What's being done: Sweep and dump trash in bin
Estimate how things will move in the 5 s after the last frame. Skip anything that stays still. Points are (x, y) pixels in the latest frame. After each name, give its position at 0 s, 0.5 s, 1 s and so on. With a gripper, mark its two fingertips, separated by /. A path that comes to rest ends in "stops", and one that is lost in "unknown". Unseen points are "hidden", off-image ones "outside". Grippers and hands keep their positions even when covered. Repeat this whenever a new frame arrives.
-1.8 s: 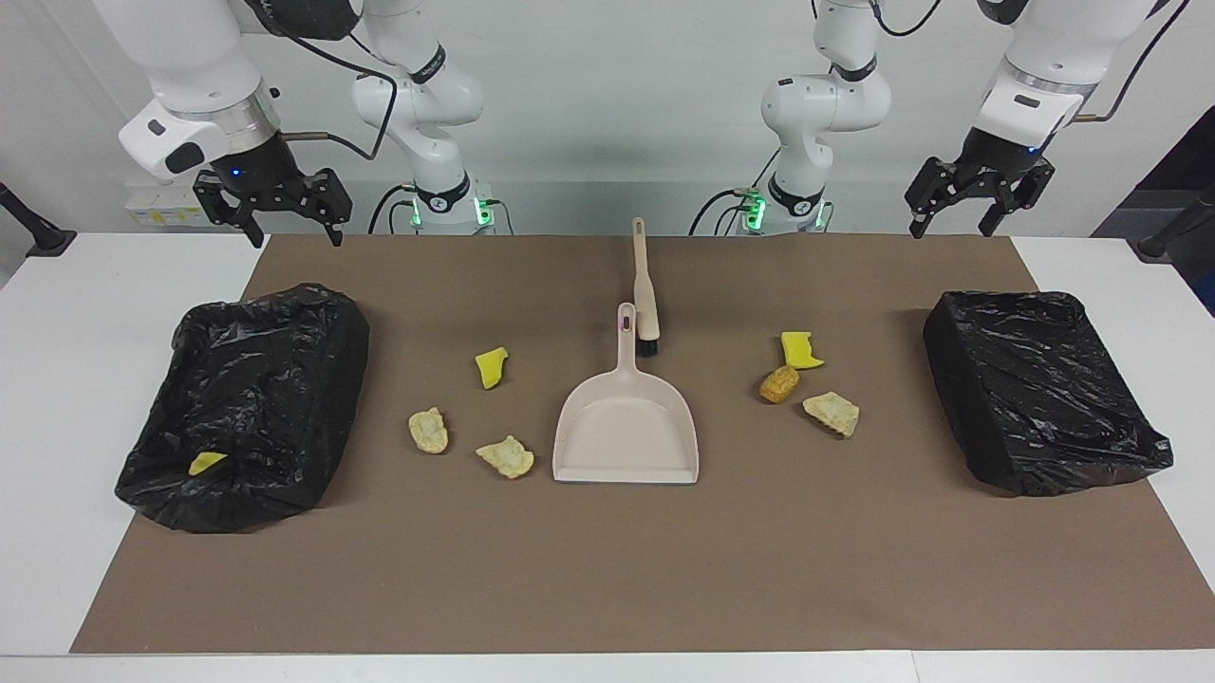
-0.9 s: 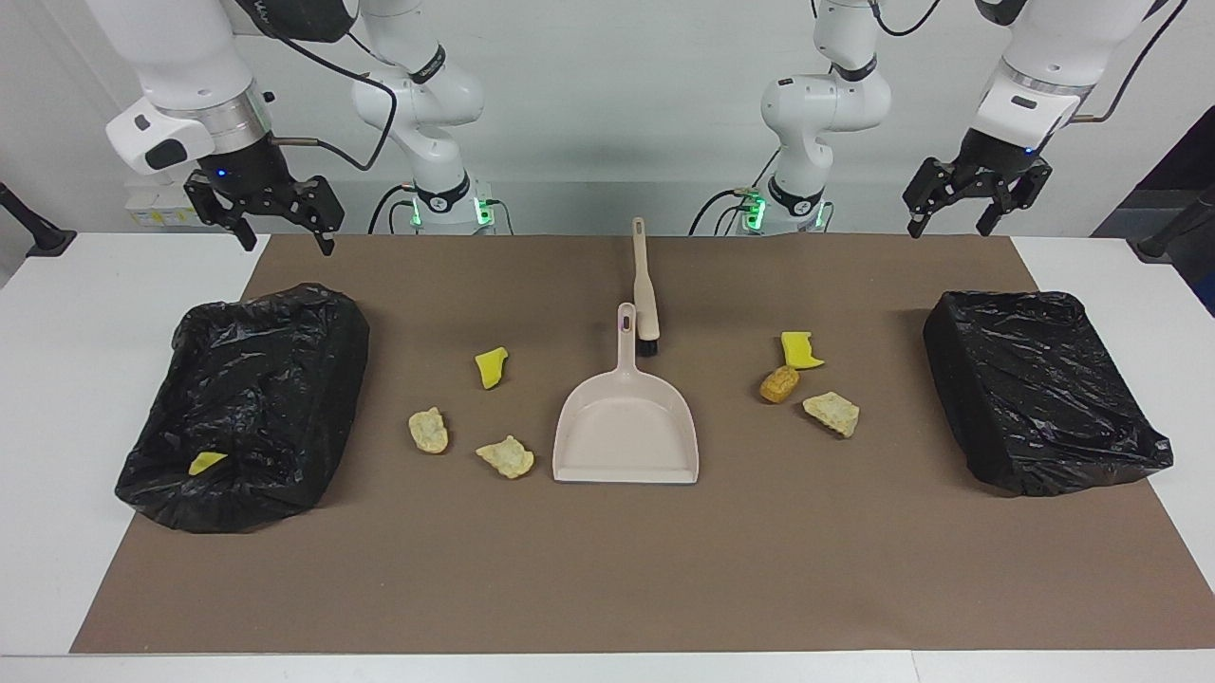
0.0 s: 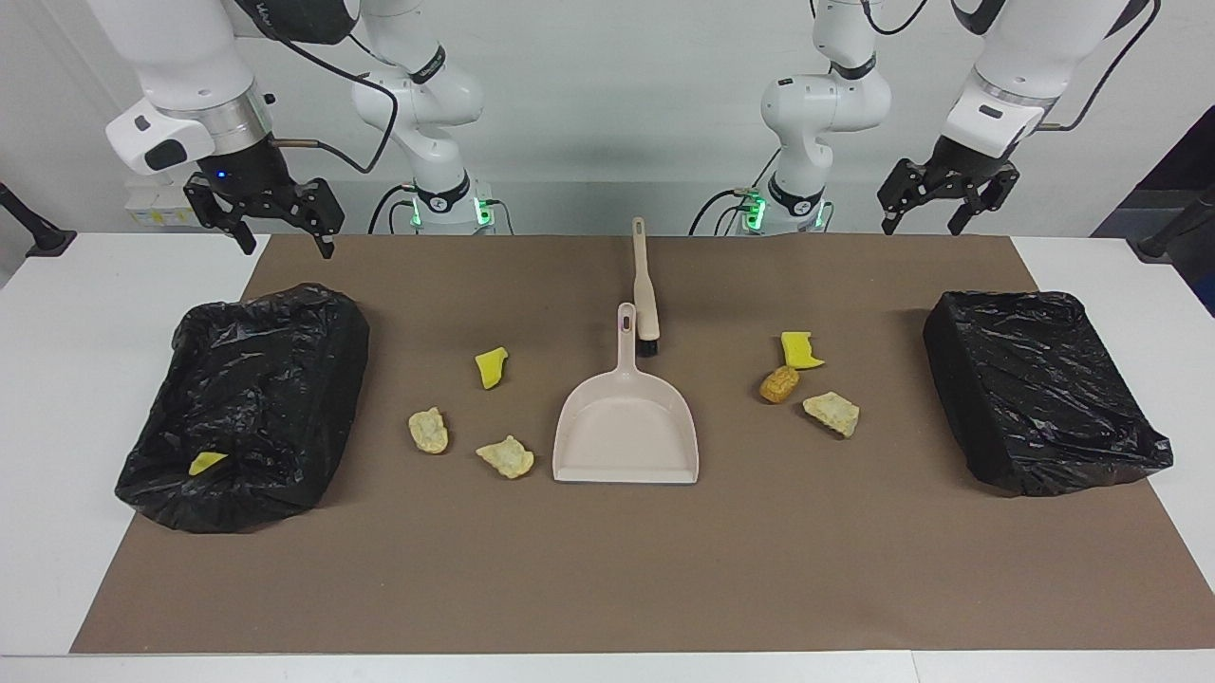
beige dustpan: (626, 415) (626, 415) (626, 415) (626, 415) (626, 415) (626, 415) (626, 415) (626, 415) (626, 415) (617, 422) (590, 417)
beige hand brush with black bristles: (644, 292) (644, 292) (644, 292) (644, 292) (644, 292) (644, 292) (644, 292) (644, 292) hidden (683, 277) (746, 293)
robot's left gripper: (889, 230)/(951, 230) (859, 235)/(919, 236) (785, 253)/(843, 256) (687, 247)/(739, 250) (632, 249)/(680, 251) (617, 246)/(664, 248) (614, 262)/(659, 265) (617, 260)/(656, 263) (637, 257)/(649, 257) (673, 239)/(686, 240) (715, 230)/(728, 231)
robot's right gripper: (253, 250)/(325, 254) (273, 257)/(346, 259) (336, 294)/(405, 295) (391, 322)/(457, 323) (443, 339)/(507, 337) (494, 346)/(556, 344) (553, 349)/(611, 349) (585, 357)/(637, 355) (609, 347)/(650, 344) (610, 349)/(627, 348) (570, 342)/(587, 341)

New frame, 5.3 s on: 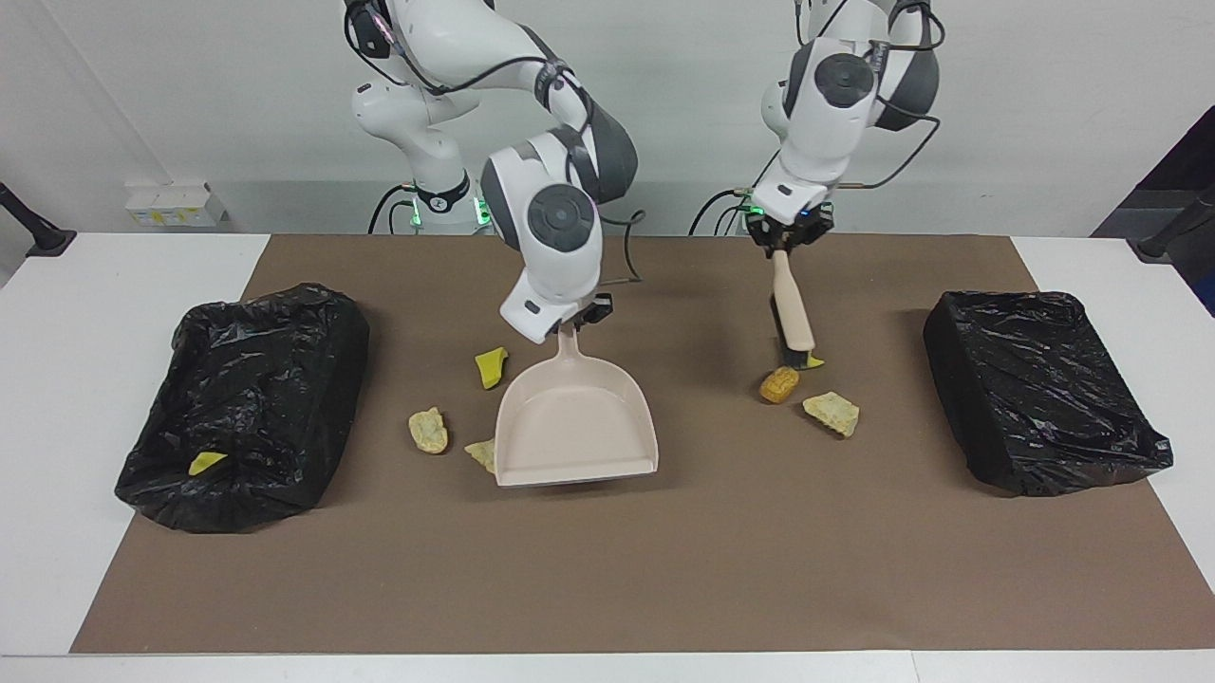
beige dustpan: (573, 412) (561, 403) (593, 393) (609, 371) (602, 349) (602, 338) (606, 338) (612, 338) (617, 340) stops
beige hand brush with black bristles: (790, 304) (836, 338) (872, 367) (852, 366) (844, 368) (844, 372) (810, 369) (755, 356) (701, 338) (726, 344) (786, 346)
yellow sponge scrap: (799, 349) (799, 349) (799, 349) (799, 349) (799, 349) (799, 349) (793, 345) (773, 333) stops
orange-brown nugget: (778, 383) (778, 383) (778, 383) (778, 383) (778, 383) (778, 383) (763, 379) (720, 365) (675, 346) (662, 340) (664, 341)
pale bread-like chunk: (832, 412) (832, 412) (832, 412) (824, 412) (809, 412) (805, 412) (778, 408) (721, 395) (663, 382) (645, 378) (647, 378)
robot's left gripper: (765, 254)/(780, 253) (854, 303)/(869, 303) (850, 322)/(863, 322) (831, 324)/(844, 324) (827, 326)/(840, 326) (834, 334)/(847, 334) (791, 327)/(804, 328) (713, 305)/(725, 308) (683, 293)/(695, 295) (724, 309)/(737, 309) (791, 285)/(803, 282)
robot's right gripper: (557, 330)/(576, 328) (547, 313)/(566, 311) (541, 317)/(559, 310) (527, 317)/(541, 305) (516, 305)/(525, 292) (528, 315)/(533, 301) (530, 320)/(533, 306) (537, 324)/(540, 311) (544, 328)/(546, 315) stops

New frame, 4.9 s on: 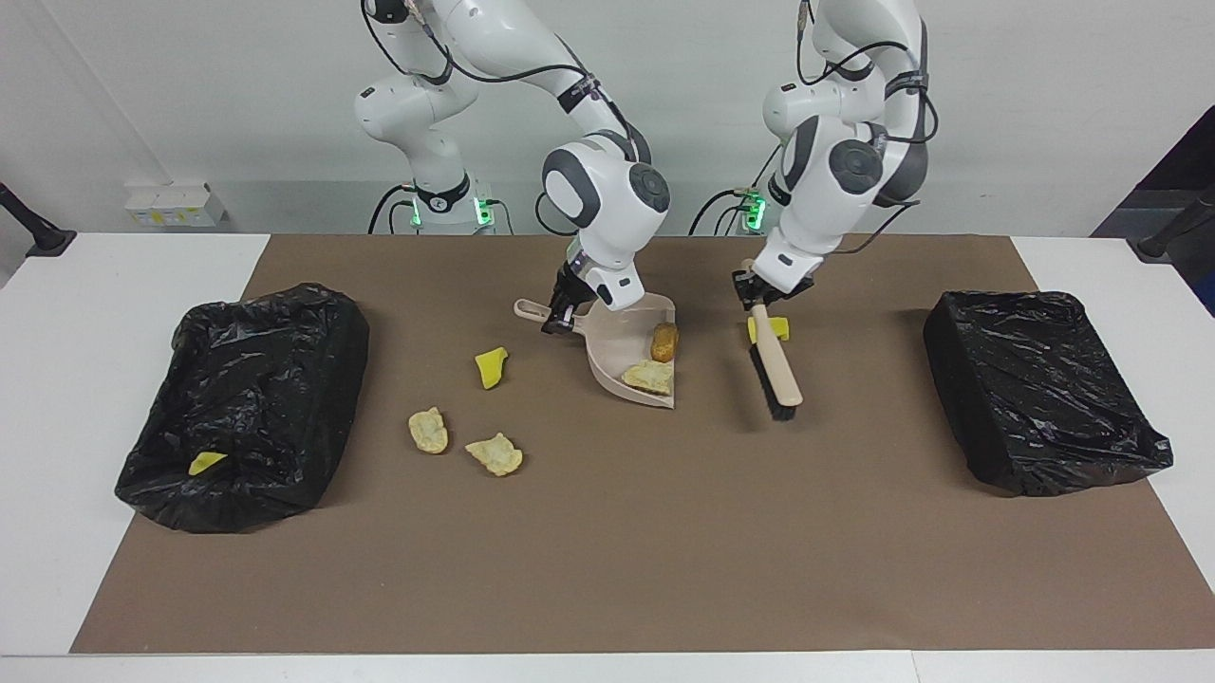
beige hand brush with black bristles: (771, 353) (822, 325) (783, 314) (739, 317) (677, 319) (685, 324) (712, 319) (715, 321) (730, 340) (702, 335) (688, 325)
yellow sponge scrap: (767, 330) (766, 330) (754, 335) (716, 346) (657, 359) (662, 366) (685, 383) (686, 383) (682, 381) (665, 375) (654, 372)
orange-brown nugget: (664, 341) (664, 341) (664, 341) (655, 342) (628, 344) stops
robot's left gripper: (775, 292)/(788, 291) (786, 269)/(797, 265) (734, 283)/(745, 280) (669, 283)/(681, 283) (657, 287)/(669, 287) (667, 285)/(680, 285) (686, 275)/(699, 275) (715, 292)/(727, 292) (708, 308)/(720, 308) (682, 289)/(694, 292) (682, 270)/(694, 272)

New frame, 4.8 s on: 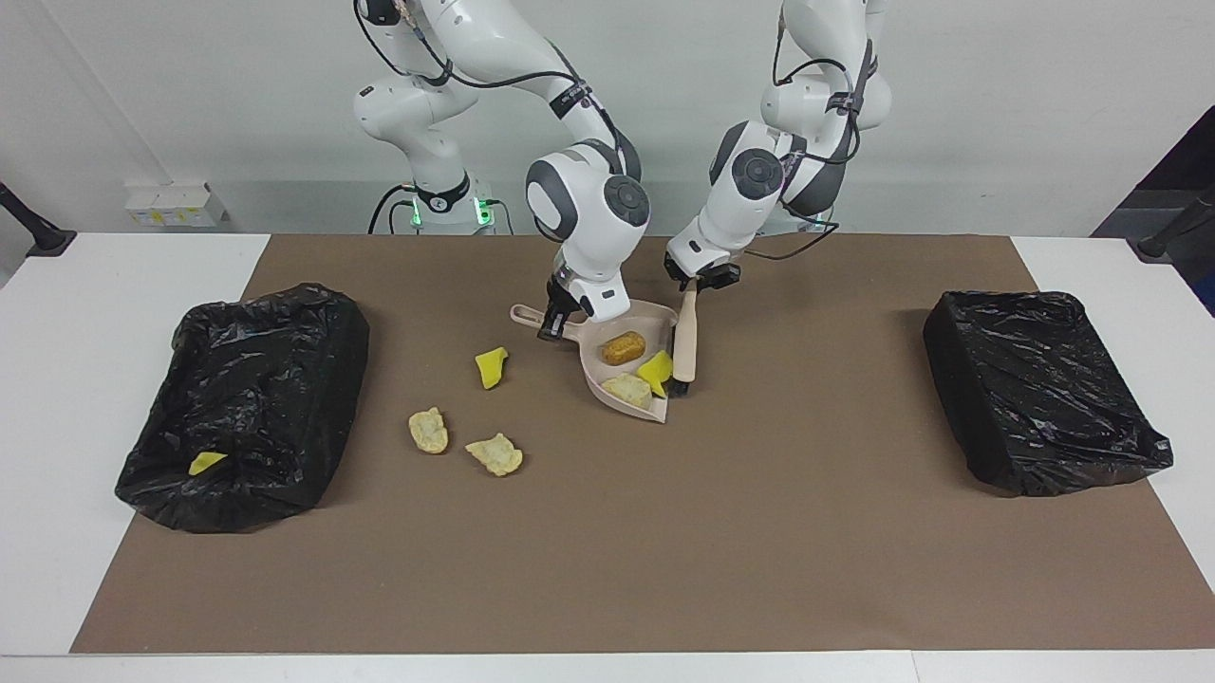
beige dustpan: (621, 353) (621, 358) (602, 363) (577, 363) (521, 345) (416, 329) (308, 319) (236, 317) (206, 313) (179, 306) (180, 295)
beige hand brush with black bristles: (685, 332) (690, 316) (692, 310) (690, 306) (675, 307) (662, 306) stops
yellow sponge scrap: (655, 372) (653, 372) (634, 378) (610, 380) (556, 361) (453, 344) (345, 336) (273, 336) (261, 341) (271, 353) (276, 353)
orange-brown nugget: (623, 349) (624, 353) (605, 357) (580, 357) (526, 339) (422, 323) (315, 313) (245, 311) (230, 318) (244, 345) (262, 352)
pale bread-like chunk: (626, 389) (628, 394) (606, 402) (578, 405) (523, 391) (416, 377) (305, 368) (230, 365) (207, 361) (188, 357) (201, 351)
robot's left gripper: (683, 274)/(695, 276) (683, 271)/(696, 273) (687, 262)/(700, 261) (667, 270)/(680, 270) (644, 271)/(656, 270) (642, 271)/(654, 270) (644, 274)/(656, 274) (636, 278)/(663, 277) (675, 304)/(721, 297) (767, 309)/(818, 302) (838, 291)/(893, 285)
robot's right gripper: (543, 342)/(547, 328) (543, 343)/(547, 330) (527, 354)/(533, 341) (472, 339)/(479, 324) (373, 323)/(381, 307) (288, 315)/(296, 297) (194, 303)/(204, 285) (97, 291)/(109, 274) (93, 289)/(102, 271) (49, 271)/(59, 252) (64, 249)/(75, 229)

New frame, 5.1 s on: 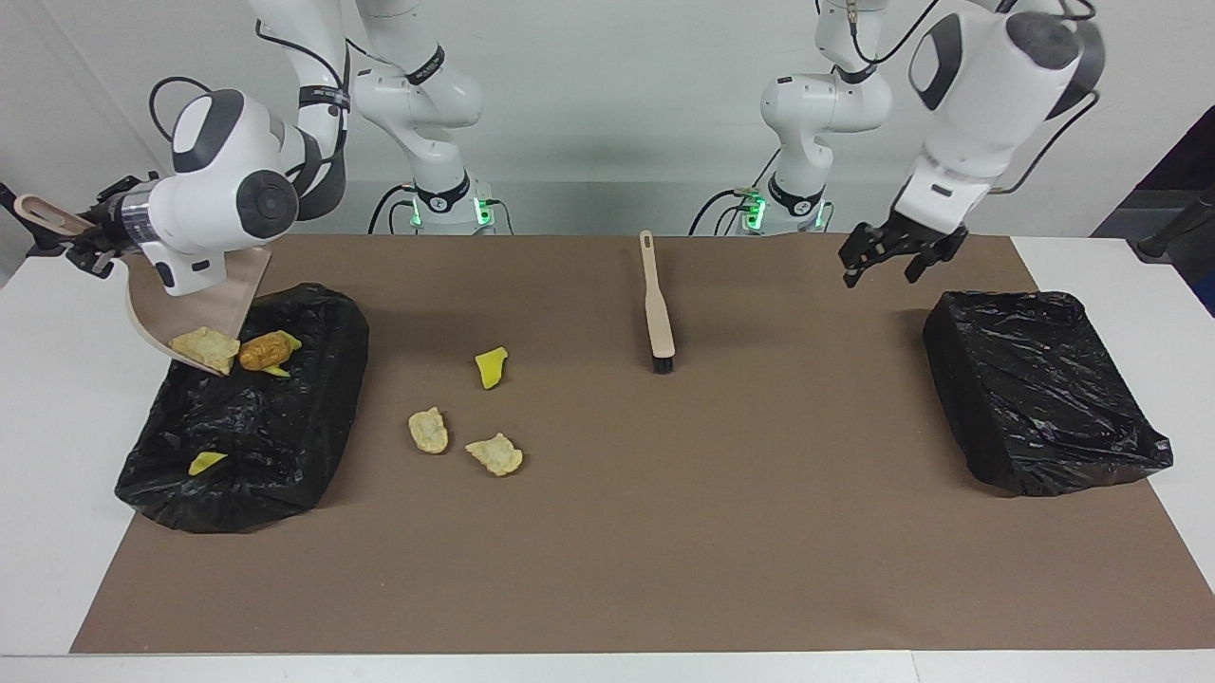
beige dustpan: (182, 292) (167, 279) (177, 276) (245, 301) (325, 362) (384, 409) (430, 423) (472, 428) (553, 443) (618, 457) (641, 463)
yellow sponge scrap: (277, 353) (265, 344) (256, 338) hidden (254, 338) stops
orange-brown nugget: (266, 351) (254, 359) (244, 364) stops
robot's left gripper: (854, 281)/(911, 276) (902, 233)/(963, 227) (914, 230)/(977, 226) stops
robot's right gripper: (65, 241)/(76, 222) (30, 204)/(44, 184) (65, 199)/(79, 179) (141, 238)/(156, 221) (227, 287)/(246, 274) (316, 326)/(337, 317) (407, 333)/(429, 329) (471, 337)/(491, 334) (542, 352)/(562, 349) (614, 371)/(632, 369) (637, 378)/(656, 377)

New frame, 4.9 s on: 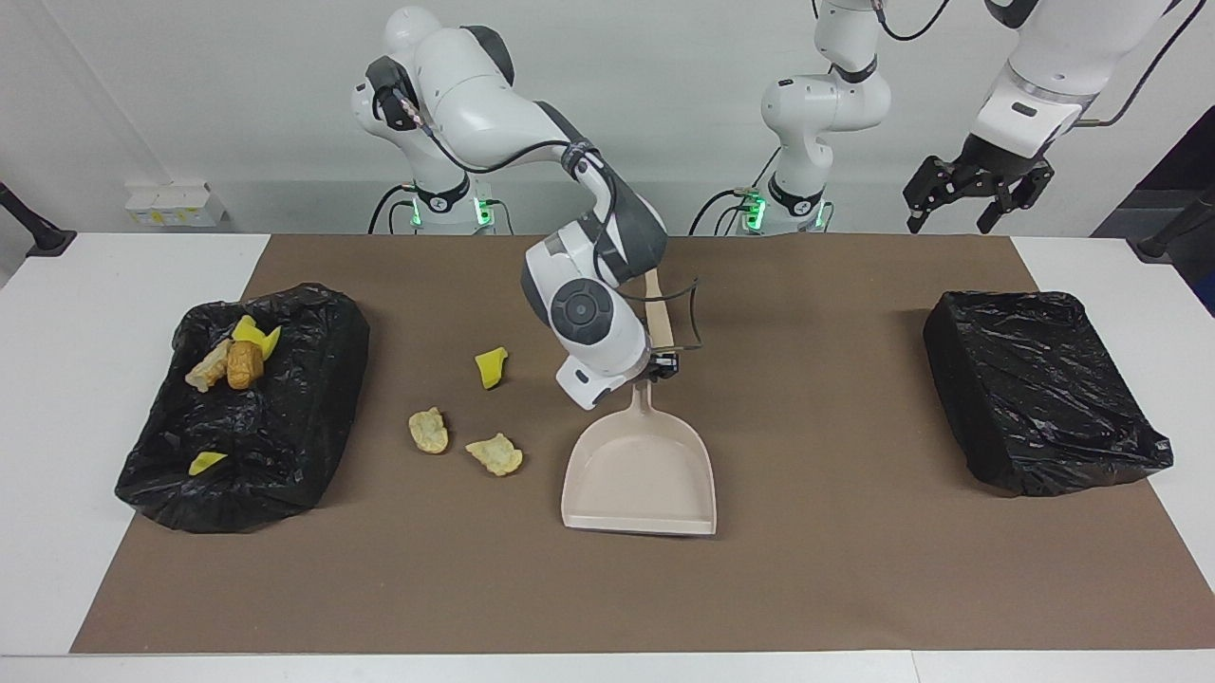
beige dustpan: (640, 463) (647, 463) (649, 463) (649, 463) (649, 463) (649, 463) (649, 463) (651, 464) (654, 470) (691, 469) (736, 460)
robot's left gripper: (916, 228)/(981, 227) (916, 228)/(981, 228) (918, 256)/(986, 256) (878, 278)/(945, 280) (738, 345)/(798, 346) (660, 379)/(716, 382) (621, 370)/(673, 373) (642, 379)/(662, 380) (688, 391)/(706, 396) (745, 377)/(762, 385) (800, 375)/(816, 387)
robot's right gripper: (636, 379)/(654, 378) (622, 376)/(675, 372) (559, 375)/(620, 374) (495, 321)/(560, 322) (499, 300)/(556, 297) (498, 276)/(549, 267) (560, 247)/(609, 240) (613, 255)/(659, 250) (629, 273)/(673, 270) (632, 277)/(666, 275) (641, 279)/(653, 279)

